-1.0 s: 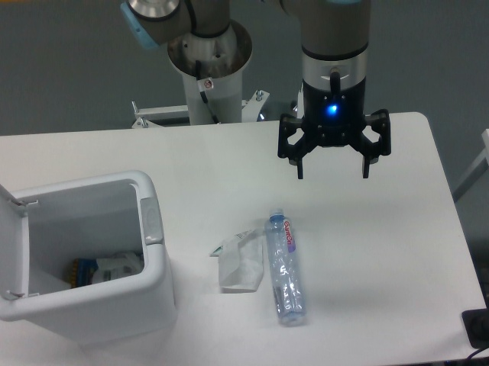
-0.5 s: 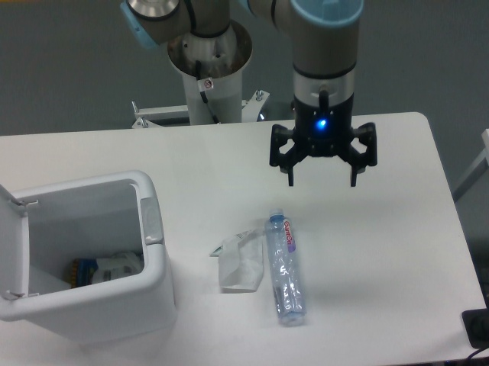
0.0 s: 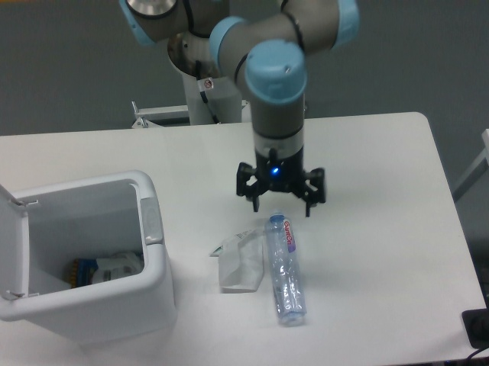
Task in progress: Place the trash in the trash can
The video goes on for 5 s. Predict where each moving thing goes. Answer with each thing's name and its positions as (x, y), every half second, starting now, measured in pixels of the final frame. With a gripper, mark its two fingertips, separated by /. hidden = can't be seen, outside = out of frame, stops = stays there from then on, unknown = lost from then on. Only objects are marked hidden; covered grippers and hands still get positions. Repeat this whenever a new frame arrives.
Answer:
white plastic wrapper: (240, 262) (240, 262) (240, 262) (240, 270) (238, 269) (235, 263) (201, 264) (159, 267) (116, 271) stops
gripper: (309, 210)/(261, 206) (266, 248)/(227, 235) (246, 263)/(221, 254) (234, 263)/(234, 263) (234, 272)/(234, 272) (261, 245)/(261, 245) (110, 205)/(110, 205) (110, 205)/(41, 177) (275, 238)/(216, 229) (327, 275)/(278, 277) (312, 291)/(267, 292)

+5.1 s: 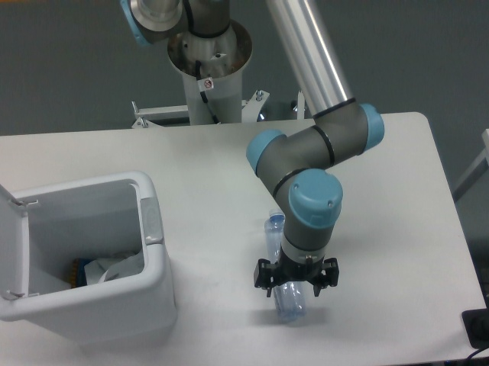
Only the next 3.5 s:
clear plastic bottle: (285, 268) (286, 268) (287, 268) (292, 273) (274, 292) (172, 268) (73, 260) (76, 241)
gripper: (312, 292)/(268, 292) (312, 296)/(270, 297) (304, 297)/(279, 298) (310, 302)/(283, 302) (309, 334)/(272, 335) (202, 285)/(153, 272) (76, 296)/(28, 275) (128, 271)/(54, 241)

